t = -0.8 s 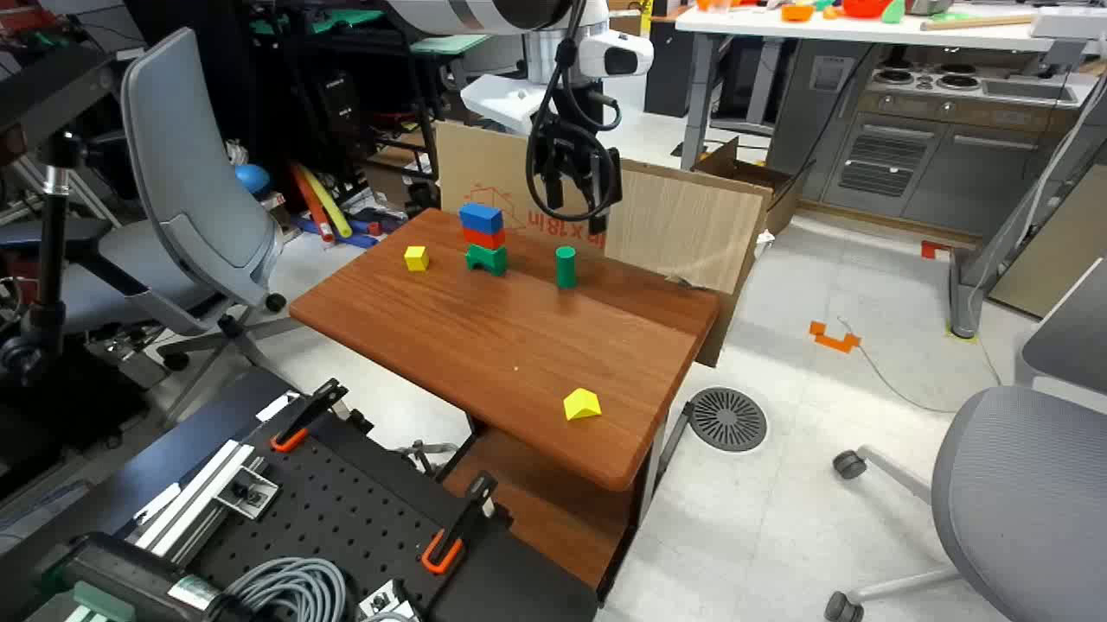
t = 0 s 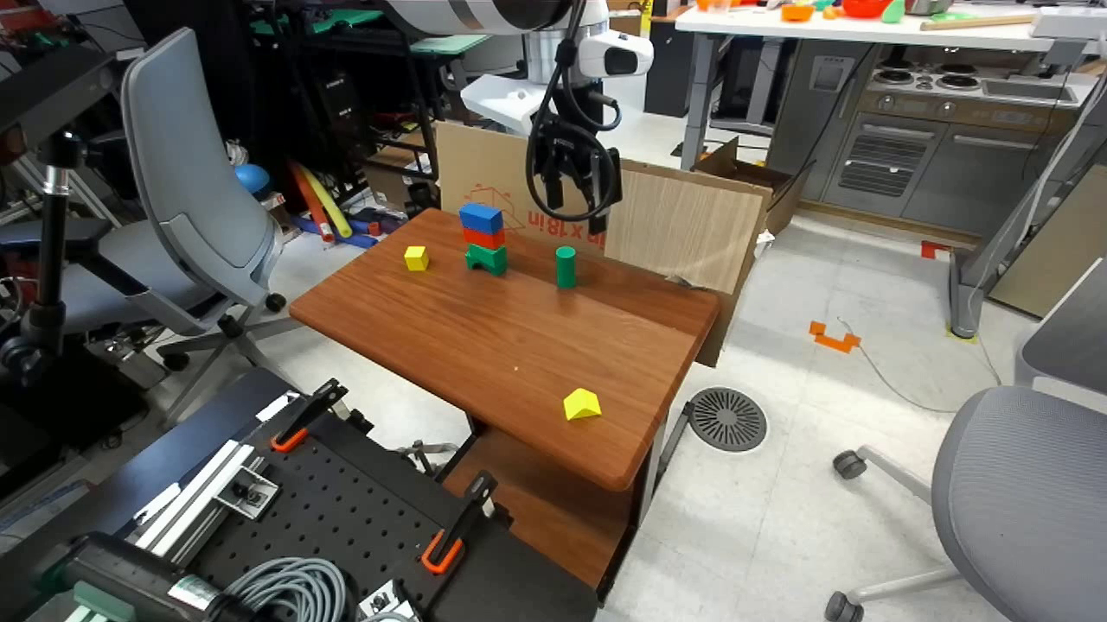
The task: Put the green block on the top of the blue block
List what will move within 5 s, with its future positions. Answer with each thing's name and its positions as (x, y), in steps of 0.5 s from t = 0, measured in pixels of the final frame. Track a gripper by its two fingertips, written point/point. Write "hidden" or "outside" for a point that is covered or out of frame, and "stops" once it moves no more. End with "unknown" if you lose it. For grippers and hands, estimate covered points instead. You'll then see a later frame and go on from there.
green cylinder block: (566, 266) (566, 266) (566, 266) (566, 266) (566, 266) (568, 257) (560, 204) (527, 160) (506, 162) (489, 175) (480, 185)
gripper: (597, 232)/(558, 210) (595, 239)/(552, 218) (593, 249)/(548, 228) (587, 263)/(541, 245) (578, 270)/(545, 258) (573, 260)/(556, 254) (576, 210)/(558, 206) (532, 154)/(513, 152) (512, 160)/(493, 157) (494, 177)/(476, 173) (486, 182)/(468, 179)

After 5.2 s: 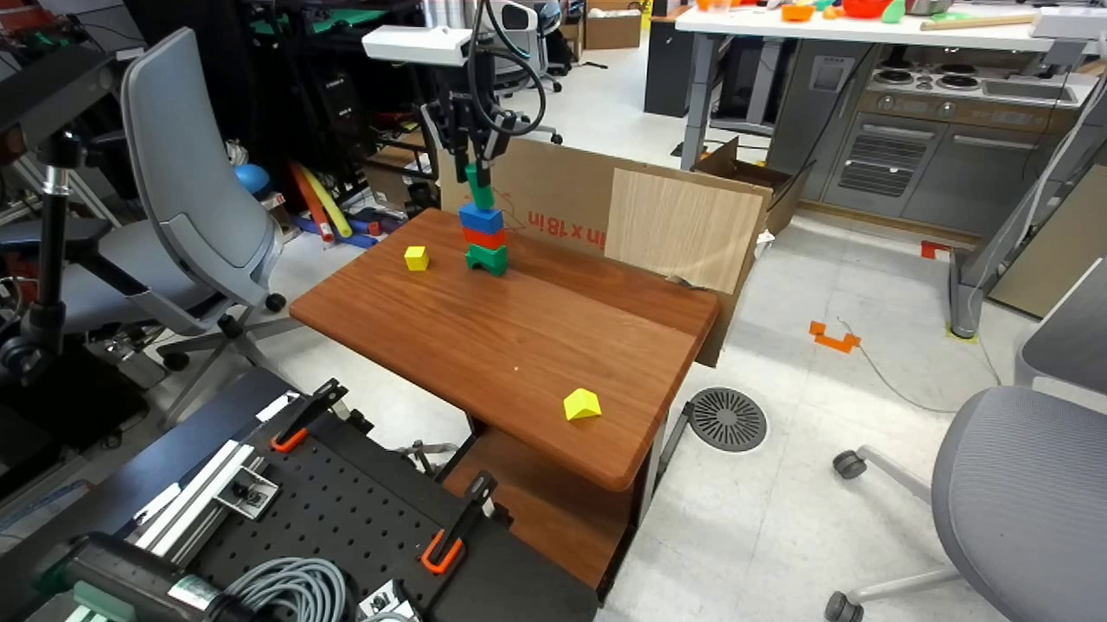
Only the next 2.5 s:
gripper: (484, 185)/(467, 181) (482, 187)/(465, 184) (482, 190)/(464, 186) (493, 193)/(452, 183) (498, 170)/(451, 160) (502, 169)/(454, 162)

